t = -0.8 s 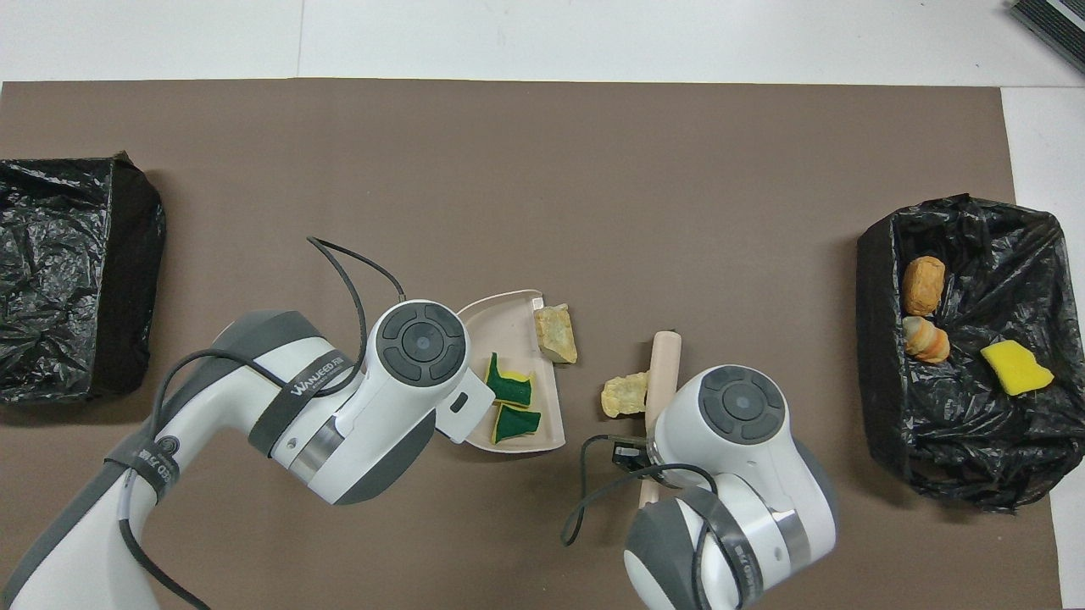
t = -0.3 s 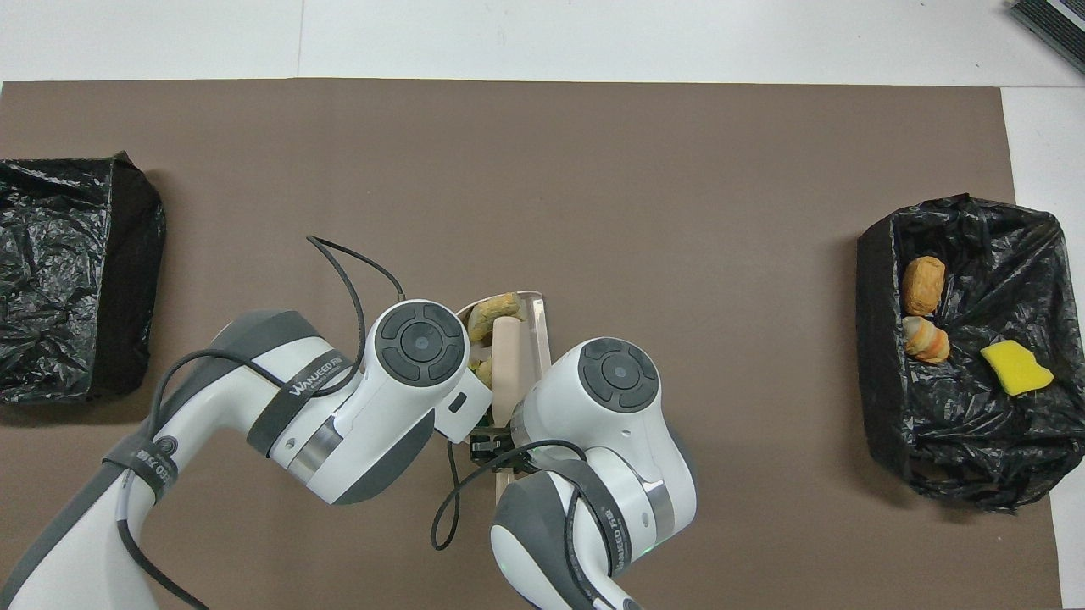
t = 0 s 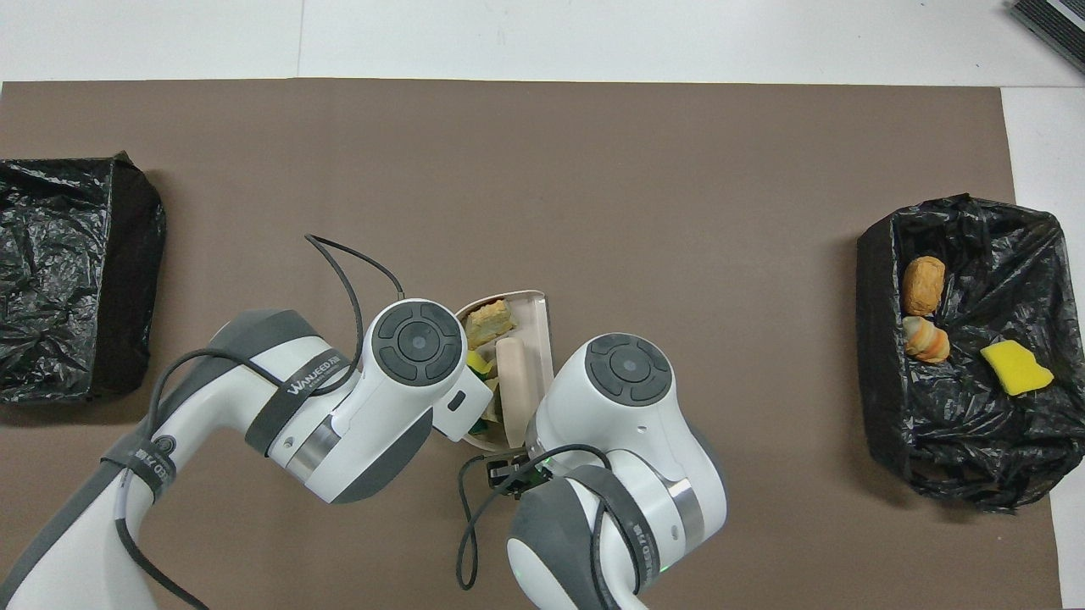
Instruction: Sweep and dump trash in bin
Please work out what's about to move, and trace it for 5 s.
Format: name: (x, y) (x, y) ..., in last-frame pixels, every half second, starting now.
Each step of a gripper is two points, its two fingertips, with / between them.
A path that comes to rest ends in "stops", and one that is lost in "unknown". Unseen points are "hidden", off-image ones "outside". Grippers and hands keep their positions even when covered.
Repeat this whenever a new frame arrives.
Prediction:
beige dustpan: (481, 373) (485, 365) (456, 358) (374, 340) (160, 302) (35, 268) (1, 268) (0, 270) hidden hidden (0, 280)
beige hand brush: (522, 435) (596, 432) (640, 418) (637, 421) (542, 487) (504, 532) (495, 529) stops
tan pastry piece: (488, 320) (493, 312) (466, 304) (393, 282) (173, 241) (31, 207) hidden hidden (3, 229) stops
yellowish dumpling piece: (498, 396) (531, 400) (504, 393) (429, 383) (220, 348) (96, 319) (3, 317) (6, 325) stops
green and yellow sponge piece: (470, 359) (478, 353) (446, 344) (367, 327) (149, 293) (18, 268) hidden hidden hidden (0, 261) (0, 261)
green and yellow sponge piece: (476, 413) (481, 402) (450, 392) (371, 378) (164, 343) (31, 315) hidden hidden hidden hidden hidden
robot's left gripper: (404, 393)/(402, 371) (410, 384)/(408, 362) (378, 375)/(376, 353) (237, 353)/(237, 329) (52, 331)/(47, 307) outside outside outside outside outside outside
robot's right gripper: (538, 489)/(520, 492) (621, 487)/(602, 490) (662, 470)/(643, 473) (651, 471)/(631, 474) (555, 546)/(536, 549) (512, 588)/(493, 590) (507, 586)/(484, 588) (553, 531)/(483, 530) (671, 402)/(603, 409) (784, 336)/(716, 351) (904, 284)/(829, 298)

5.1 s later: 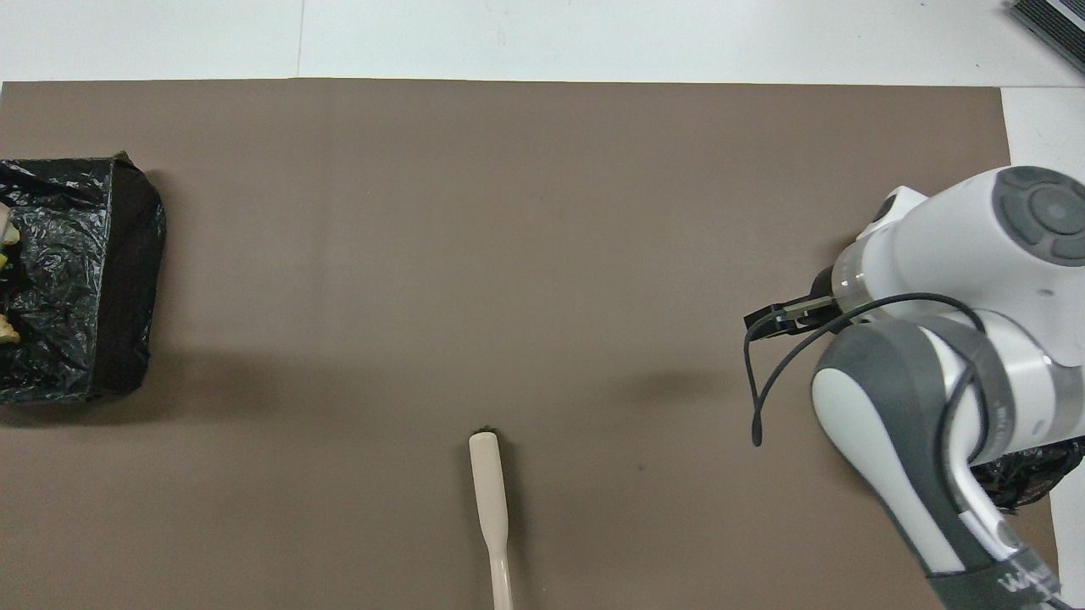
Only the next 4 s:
beige dustpan: (0, 280) (207, 285) (312, 291) (465, 291) (492, 305) (502, 313) stops
robot's left gripper: outside (154, 322)/(147, 299) (337, 347)/(319, 333) (459, 363)/(438, 358) (496, 372)/(475, 371) (509, 371)/(476, 370) (436, 342)/(368, 337) (238, 301)/(154, 281) (131, 298)/(33, 279)
robot's right gripper: (919, 280)/(842, 295) (993, 277)/(907, 287) (1058, 276)/(964, 281) (1072, 283)/(977, 286) (1057, 286)/(962, 284) (1040, 288)/(948, 283) (1027, 289)/(936, 283) stops

